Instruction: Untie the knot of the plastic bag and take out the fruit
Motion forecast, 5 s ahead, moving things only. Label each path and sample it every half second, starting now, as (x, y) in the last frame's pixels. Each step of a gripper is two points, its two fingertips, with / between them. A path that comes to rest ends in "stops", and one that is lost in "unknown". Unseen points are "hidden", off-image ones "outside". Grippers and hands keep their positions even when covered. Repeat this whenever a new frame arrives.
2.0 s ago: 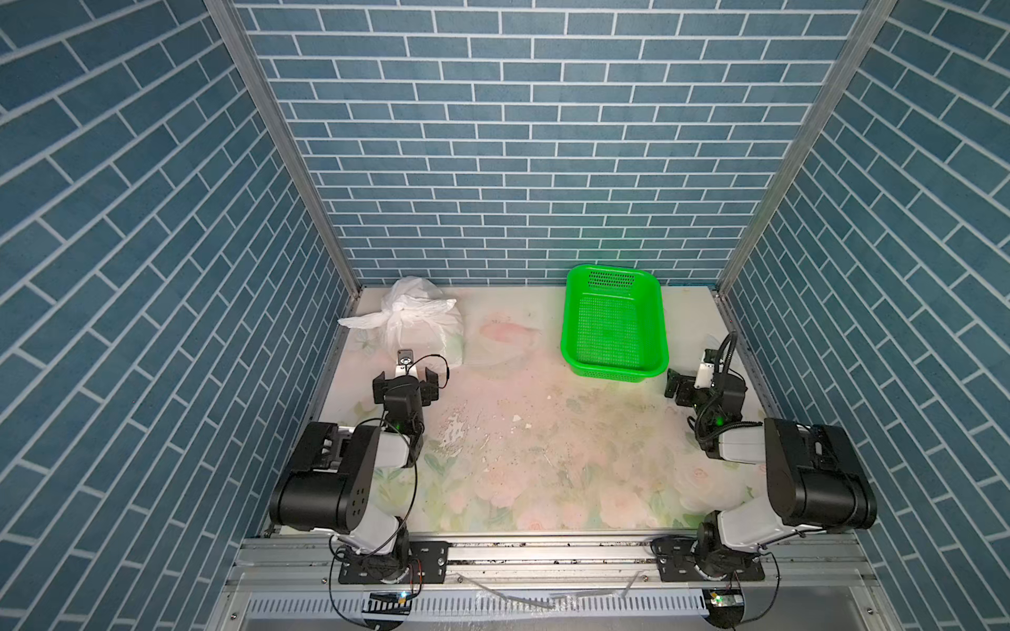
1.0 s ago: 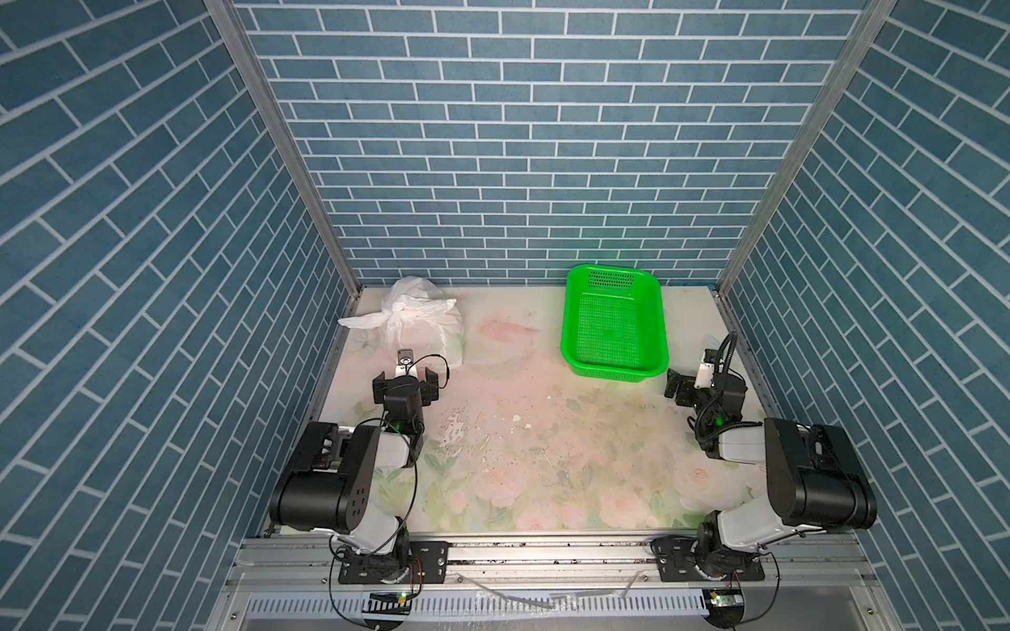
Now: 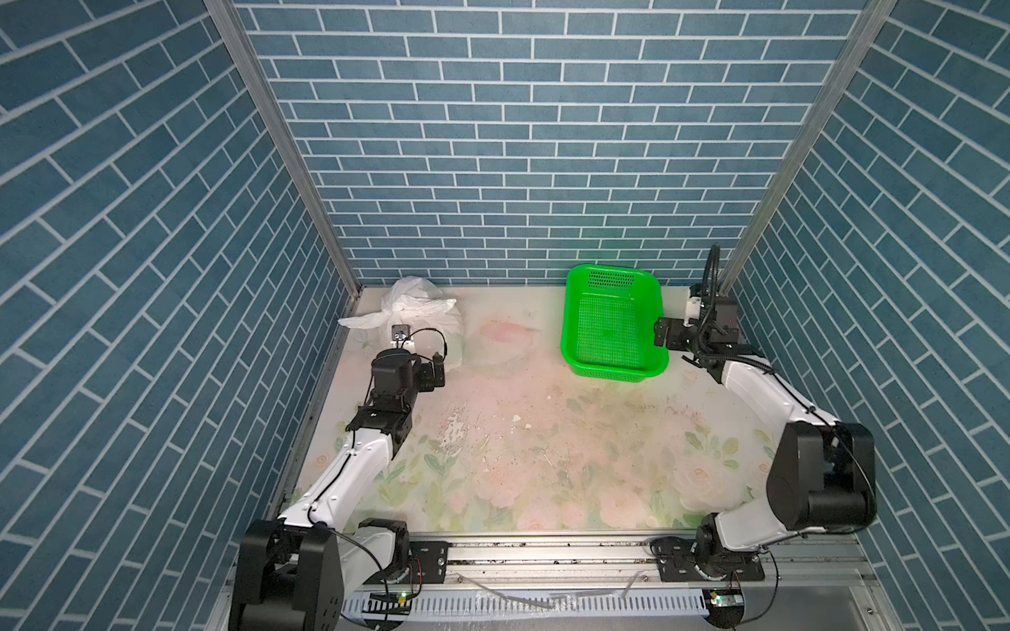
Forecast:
green plastic basket: (614, 322) (614, 322) (636, 326) (645, 328) (645, 328) (653, 328) (690, 328) (699, 327) stops
robot's left gripper: (396, 357)/(438, 355) (417, 353)/(458, 353) (420, 352)/(460, 352) (434, 354)/(473, 354) (447, 354)/(486, 356) (451, 355)/(489, 357) (456, 350)/(494, 353) (451, 330)/(491, 331) (390, 310)/(430, 301) (372, 311)/(405, 301) (410, 314)/(414, 313)
robot's right gripper: (655, 325)/(692, 329) (649, 326)/(684, 329) (679, 340)/(716, 344) (654, 321)/(691, 319) (591, 334)/(618, 331) (601, 339)/(612, 338) (638, 338)/(643, 338) (634, 334)/(655, 333) (615, 319)/(640, 316) stops

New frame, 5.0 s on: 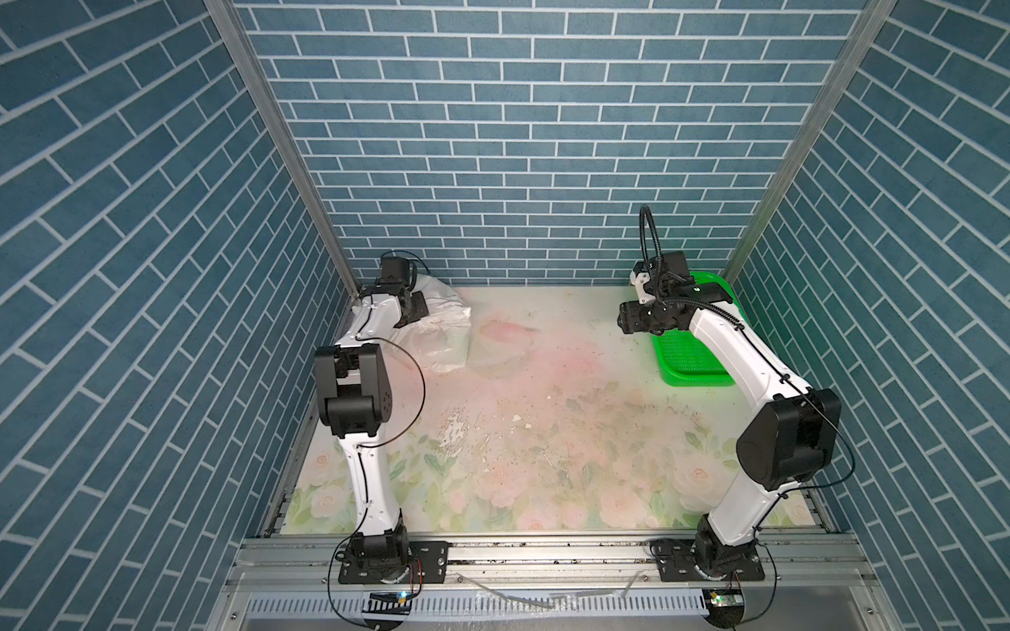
white plastic bag: (429, 325) (472, 334) (548, 387) (560, 412) (562, 412) (565, 417) (561, 430) (560, 431) (562, 430) stops
robot's left gripper: (412, 314)/(415, 313) (472, 317)/(472, 317) (553, 373)/(554, 373) (535, 389)/(555, 403) (514, 407)/(539, 417) (507, 410)/(532, 418) (519, 405)/(545, 420) (523, 412)/(545, 430) (540, 421)/(553, 432) (550, 425)/(550, 426) (543, 413)/(544, 413)
robot's right gripper: (618, 322)/(642, 320) (621, 332)/(646, 330) (622, 338)/(647, 335) (604, 354)/(625, 352) (578, 376)/(596, 368) (588, 396)/(589, 395) (591, 428)/(593, 428) (595, 410)/(609, 405) (572, 415)/(584, 408) (570, 424)/(580, 419) (578, 418)/(579, 418)

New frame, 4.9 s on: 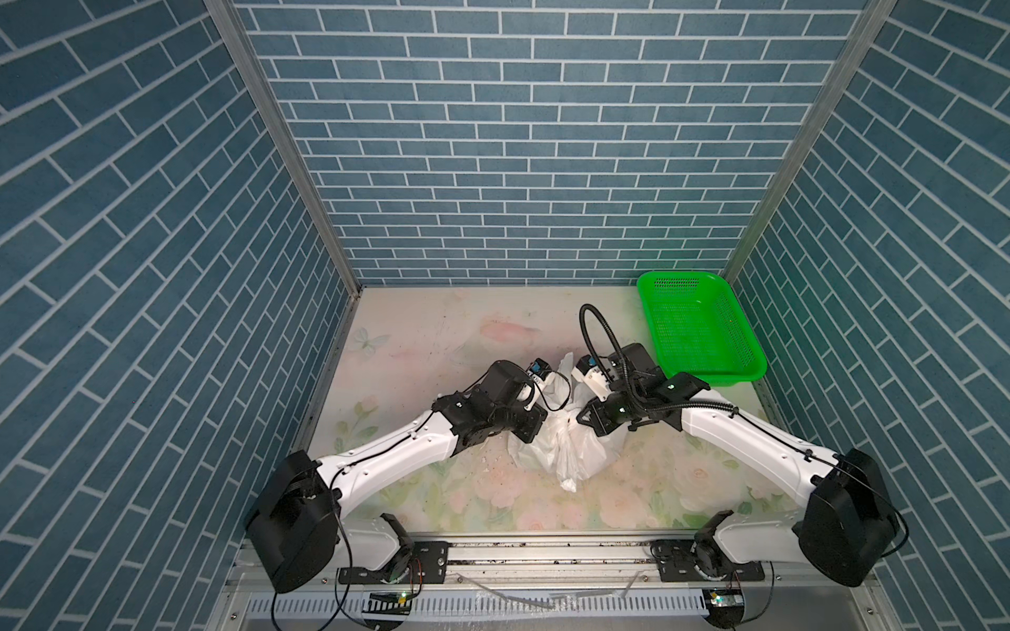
white plastic bag: (567, 428) (573, 416) (574, 423) (571, 420) (570, 421) (570, 418) (568, 417) (568, 414) (566, 412) (563, 404) (570, 368)
orange fruit: hidden hidden hidden (573, 450) (568, 450) (565, 450) (565, 450) (567, 450) (571, 450) (574, 451) (576, 421)
robot's left gripper: (545, 414)/(546, 415) (521, 392)/(522, 392) (501, 409)/(502, 409) (501, 399)/(502, 399) (500, 395)/(501, 395) (509, 366)/(534, 383) (553, 389)/(567, 405) (545, 387)/(545, 388) (508, 391)/(509, 391) (507, 358)/(508, 358) (511, 319)/(511, 319)
robot's right gripper: (578, 420)/(578, 420) (602, 387)/(603, 387) (630, 400)/(631, 400) (620, 382)/(641, 378) (597, 393)/(608, 387) (603, 382)/(604, 382) (601, 382)/(601, 381) (604, 375)/(605, 374) (621, 390)/(621, 390) (622, 378)/(622, 378) (626, 330)/(626, 330)

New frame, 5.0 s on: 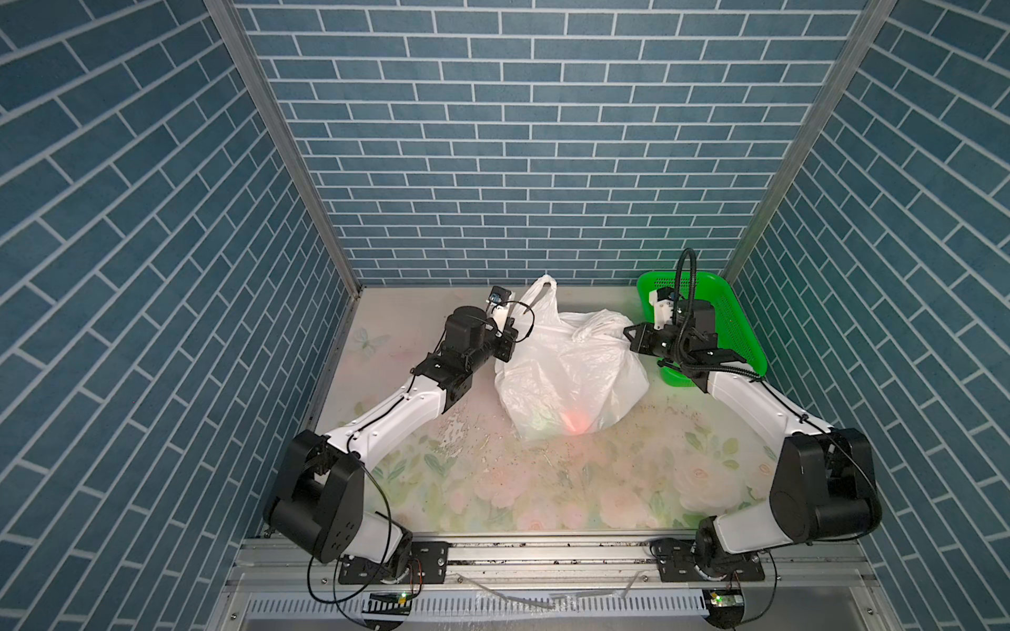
white plastic bag: (570, 368) (570, 380) (570, 398) (576, 396) (576, 396) (578, 393) (579, 391) (581, 401) stops
robot's left gripper: (511, 319)/(511, 319) (509, 343)/(509, 344) (509, 371)/(510, 371) (515, 369)/(516, 369) (517, 372)/(518, 372) (512, 373)/(512, 373) (510, 352)/(550, 375) (533, 340)/(571, 352) (538, 359)/(539, 359) (523, 365)/(556, 376) (557, 365)/(595, 374)
robot's right gripper: (626, 330)/(626, 330) (627, 354)/(627, 354) (618, 389)/(633, 390) (598, 375)/(621, 363) (595, 351)/(616, 341) (637, 330)/(638, 330) (634, 334)/(634, 334) (631, 355)/(632, 355) (640, 372)/(640, 372) (640, 384)/(641, 384) (646, 385)/(646, 385)

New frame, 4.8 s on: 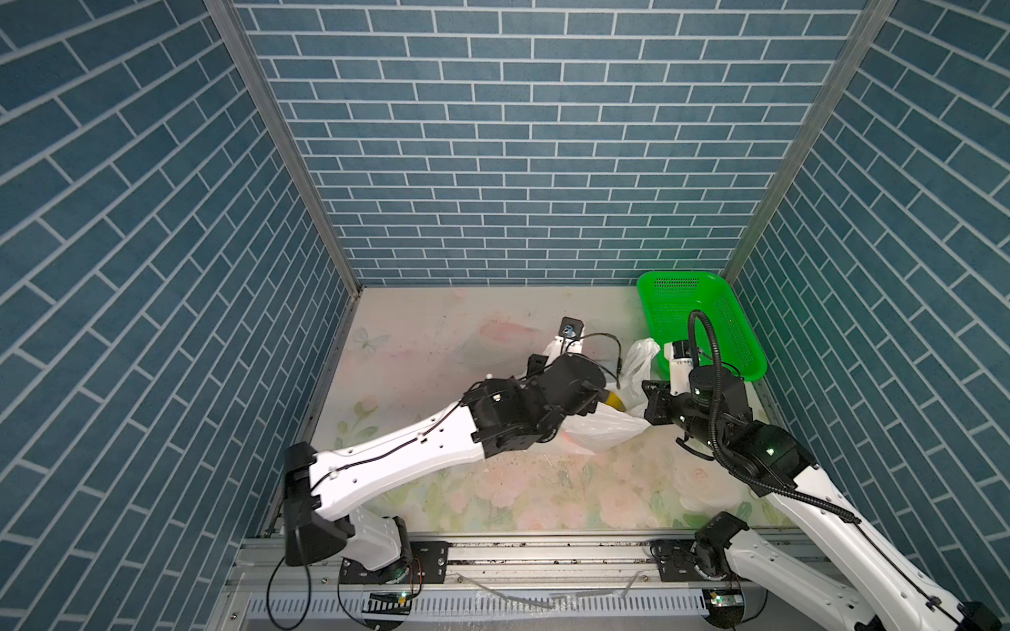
robot's left gripper: (554, 360)/(594, 372) (538, 372)/(566, 376) (525, 380)/(526, 381) (523, 430)/(523, 431) (525, 430)/(525, 430) (531, 414)/(564, 426) (531, 406)/(565, 411) (535, 415)/(536, 415) (546, 434)/(546, 434) (532, 441)/(533, 441) (512, 443)/(513, 443)
robot's right gripper: (643, 384)/(643, 384) (651, 389)/(652, 389) (652, 399)/(652, 399) (637, 445)/(638, 445) (631, 429)/(645, 428) (621, 403)/(642, 398) (611, 392)/(631, 386) (589, 397)/(608, 390) (562, 444)/(582, 421) (584, 400)/(584, 400) (602, 357)/(602, 356)

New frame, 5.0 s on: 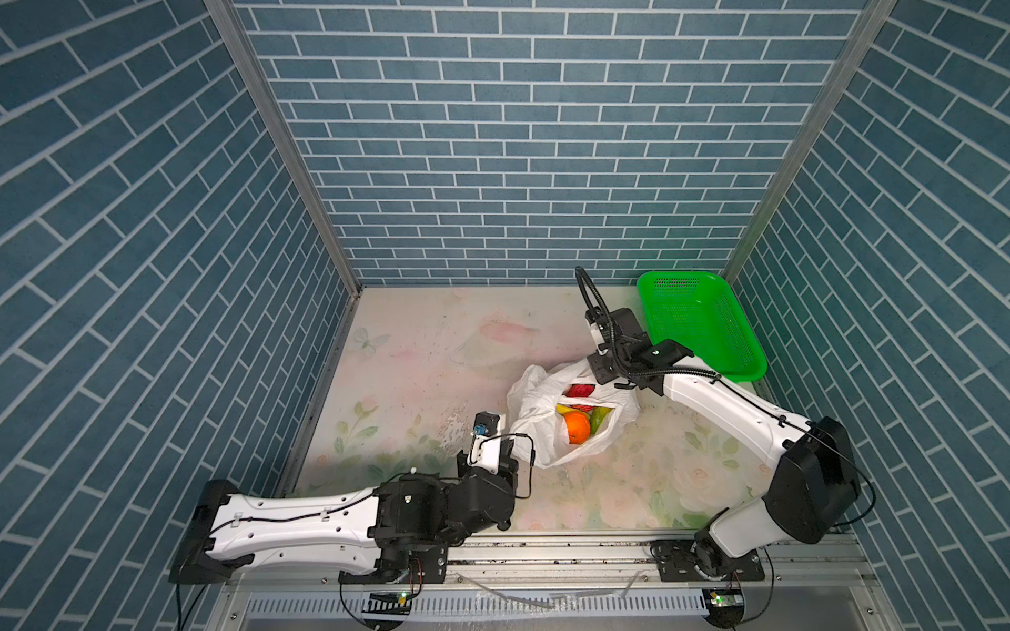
robot's left gripper: (512, 443)/(513, 443) (478, 421)/(524, 436) (471, 382)/(522, 395) (527, 379)/(573, 397) (524, 379)/(566, 391) (522, 382)/(545, 388) (517, 384)/(518, 384) (518, 377)/(519, 377) (517, 379)/(518, 380) (514, 375)/(515, 375) (499, 377)/(500, 377)
robot's right gripper: (602, 357)/(602, 356) (601, 355)/(601, 354) (597, 349)/(598, 349) (590, 352)/(590, 352) (588, 352)/(589, 352) (586, 349)/(587, 349) (580, 349)/(583, 347) (562, 377)/(577, 370) (543, 394)/(557, 392) (576, 392)/(597, 390) (637, 374)/(661, 373)

